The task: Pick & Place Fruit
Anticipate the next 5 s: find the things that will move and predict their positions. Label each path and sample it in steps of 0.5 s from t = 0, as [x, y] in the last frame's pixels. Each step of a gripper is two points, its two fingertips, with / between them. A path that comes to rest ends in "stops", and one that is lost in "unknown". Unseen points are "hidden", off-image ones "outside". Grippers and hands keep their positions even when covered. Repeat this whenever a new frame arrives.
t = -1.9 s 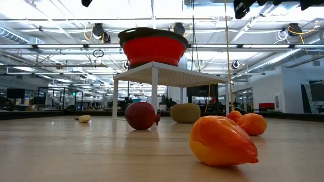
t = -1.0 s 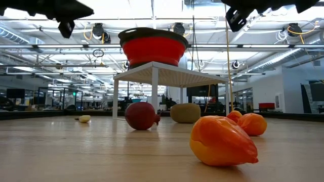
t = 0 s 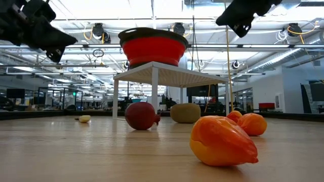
small red-orange fruit: [234, 118] [234, 118] [234, 118] [234, 118] [234, 118] [234, 118] [235, 118] [236, 118] [239, 118] [244, 118] [247, 118]
robot's left gripper: [76, 40]/[76, 40] [73, 53]/[73, 53] stops
robot's right gripper: [218, 22]/[218, 22] [230, 43]/[230, 43] [246, 55]/[243, 56] [249, 54]/[238, 59] [240, 46]/[229, 53] [241, 68]/[228, 74] [235, 104]/[222, 102] [243, 128]/[231, 122] [245, 129]/[235, 123] [251, 129]/[245, 123] [252, 128]/[249, 125]

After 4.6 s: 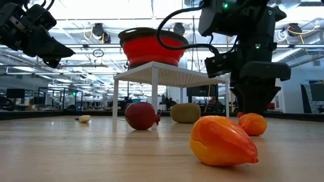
small red-orange fruit: [245, 118] [247, 118] [241, 91] [230, 51] hidden hidden [173, 5] [172, 8] [171, 7] [171, 9] [171, 10]
robot's left gripper: [74, 54]/[73, 53] [74, 54]/[73, 53] [74, 54]/[73, 53] [74, 54]/[73, 53] [74, 53]/[73, 52] [76, 54]/[75, 53] [80, 39]/[79, 37] [81, 30]/[80, 28] outside outside outside
robot's right gripper: [254, 129]/[248, 124] [252, 128]/[249, 125] [251, 119]/[250, 118] outside/[198, 7] outside outside [166, 2]/[168, 5] [165, 5]/[167, 8] [164, 5]/[166, 8] [164, 5]/[166, 8] [165, 10]/[167, 13]

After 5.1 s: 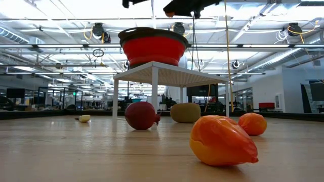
robot's left gripper: outside [168, 4]/outside [169, 6]/[174, 1] [171, 4]/[172, 3] [172, 5]/[172, 5] [170, 7]/[170, 7] [160, 21]/[160, 21] [153, 35]/[153, 35] [147, 33]/[147, 33] [144, 43]/[144, 43] [145, 47]/[145, 47]
robot's right gripper: [164, 10]/[166, 12] [161, 13]/[162, 15] [161, 13]/[162, 15] [161, 13]/[162, 15] [161, 13]/[162, 15] [162, 18]/[165, 21] [173, 27]/[176, 28] [183, 25]/[183, 25] stops

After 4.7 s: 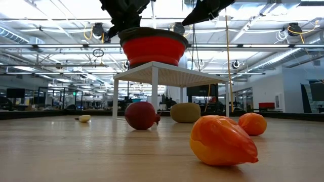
robot's left gripper: [145, 45]/[145, 45] [145, 48]/[145, 48] [144, 45]/[147, 43] [130, 17]/[133, 14] [130, 6]/[131, 5] [123, 3]/[123, 3] [103, 8]/[103, 8] [92, 1]/[92, 1] outside stops
robot's right gripper: [183, 24]/[183, 24] [183, 24]/[183, 24] [183, 24]/[183, 24] [193, 32]/[193, 32] [209, 30]/[209, 30] [220, 49]/[220, 49] [206, 61]/[206, 61] [207, 81]/[206, 83] [197, 87]/[198, 92] [196, 86]/[197, 90] [191, 84]/[192, 89]

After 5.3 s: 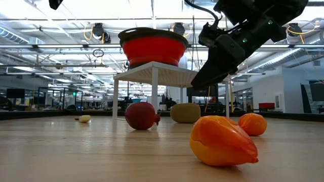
tan oval fruit: [185, 113] [185, 113] [185, 113] [185, 113] [186, 111] [189, 107] [192, 104] hidden hidden hidden hidden
robot's right gripper: [191, 84]/[192, 89] [186, 76]/[187, 82] [184, 96]/[186, 96] [182, 111]/[185, 109] [184, 113]/[188, 112] [184, 112]/[188, 112] [200, 95]/[200, 99] [195, 15]/[196, 32] outside outside [191, 1]/[195, 2]

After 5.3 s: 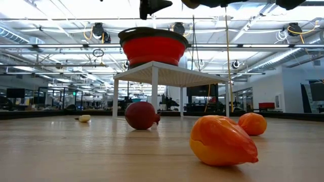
tan oval fruit: [191, 1] [185, 1] [179, 1] [179, 2] [178, 3] [170, 9] [158, 16] [148, 23] [147, 26] [146, 33] hidden
robot's left gripper: [172, 1]/outside [177, 3]/outside [177, 1]/outside [176, 4]/outside [177, 0]/outside [175, 9]/[179, 1] [157, 17]/[163, 8] [149, 28]/[155, 18] [148, 33]/[156, 26] [147, 41]/[155, 35] [148, 47]/[156, 41]
robot's right gripper: outside outside outside [176, 1]/outside [177, 4]/[185, 3] [183, 17]/[193, 15] [185, 11]/[196, 12] [185, 11]/[196, 12] [185, 14]/[196, 14] stops

